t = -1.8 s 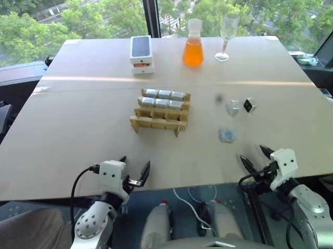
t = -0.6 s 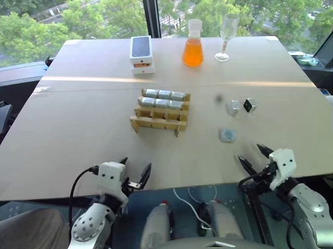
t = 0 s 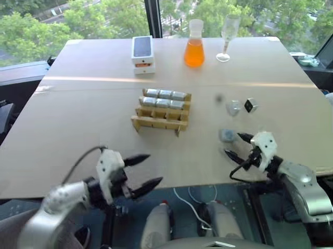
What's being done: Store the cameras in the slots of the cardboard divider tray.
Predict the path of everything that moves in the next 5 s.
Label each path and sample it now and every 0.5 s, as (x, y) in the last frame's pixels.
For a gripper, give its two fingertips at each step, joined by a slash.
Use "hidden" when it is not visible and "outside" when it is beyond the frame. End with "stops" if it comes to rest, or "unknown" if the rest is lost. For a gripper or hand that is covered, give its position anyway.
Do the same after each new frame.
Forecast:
small plastic-wrapped silver camera: (227, 135) (227, 135) (225, 135) (201, 130) (178, 125) (165, 121) (153, 115) (141, 110) (141, 109) stops
left gripper: (150, 155)/(163, 177) (145, 144)/(148, 173) (147, 142)/(149, 171) (154, 128)/(158, 151) (161, 113)/(166, 132) (158, 110)/(162, 126) (148, 108)/(151, 120) (138, 105)/(140, 113) stops
right gripper: (224, 150)/(237, 133) (225, 145)/(232, 128) (225, 144)/(229, 133) (201, 131)/(205, 131) (177, 118)/(182, 130) (176, 123)/(180, 128) (182, 136)/(188, 127) (189, 148)/(196, 125) (193, 149)/(202, 125) (194, 149)/(205, 125) (196, 149)/(208, 126)

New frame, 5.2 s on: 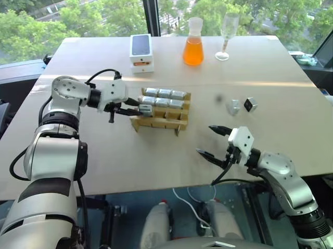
small plastic-wrapped silver camera: (145, 110) (148, 112) (151, 115) (151, 116) (147, 117) (147, 117) (147, 117) (143, 118) (142, 118) (146, 117) (147, 116)
small black-faced silver camera: (250, 105) (250, 105) (250, 105) (250, 105) (247, 104) (247, 104) (245, 102) (225, 87) (185, 90) (158, 117) (159, 114)
small plastic-wrapped silver camera: (233, 107) (233, 107) (233, 107) (233, 107) (230, 106) (230, 106) (230, 106) (227, 106) (226, 105) (229, 106) hidden
left gripper: (142, 105)/(144, 114) (144, 106)/(146, 115) (146, 109)/(149, 118) (149, 104)/(150, 124) (134, 93)/(139, 112) (144, 120)/(160, 140) (141, 119)/(158, 139) (135, 123)/(153, 141) (130, 132)/(150, 148) (126, 142)/(151, 154) (126, 140)/(150, 152)
right gripper: (196, 149)/(209, 127) (196, 148)/(209, 126) (196, 147)/(208, 124) (197, 146)/(209, 123) (215, 128)/(229, 109) (241, 100)/(256, 96) (240, 104)/(250, 99) (218, 89)/(226, 83) (178, 93)/(185, 84) (153, 122)/(160, 110) (154, 118)/(163, 108)

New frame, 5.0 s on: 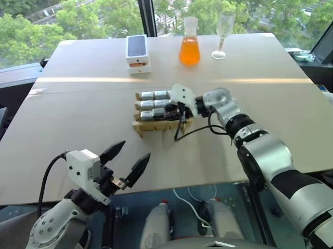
small plastic-wrapped silver camera: hidden hidden (228, 106) (228, 106) hidden (231, 106) (231, 106) (227, 104) (211, 95) (173, 115) (175, 116)
left gripper: (125, 141)/(150, 153) (127, 139)/(152, 151) (126, 139)/(151, 152) (126, 138)/(151, 151) (127, 136)/(152, 150) (136, 129)/(158, 145) (144, 125)/(163, 144) (147, 128)/(164, 148) (146, 131)/(162, 152) (135, 144)/(153, 163) (128, 150)/(150, 169)
right gripper: (154, 118)/(163, 108) (155, 113)/(163, 104) (159, 118)/(162, 108) (160, 121)/(162, 110) (168, 116)/(171, 100) (212, 88)/(224, 79) (221, 103)/(237, 99) (221, 106)/(232, 102) (209, 99)/(217, 93) (176, 119)/(175, 108) (178, 119)/(177, 108)

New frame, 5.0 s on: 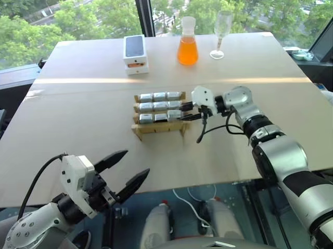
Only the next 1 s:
right gripper: (178, 119)/(177, 108) (182, 119)/(181, 108) (184, 118)/(182, 98)

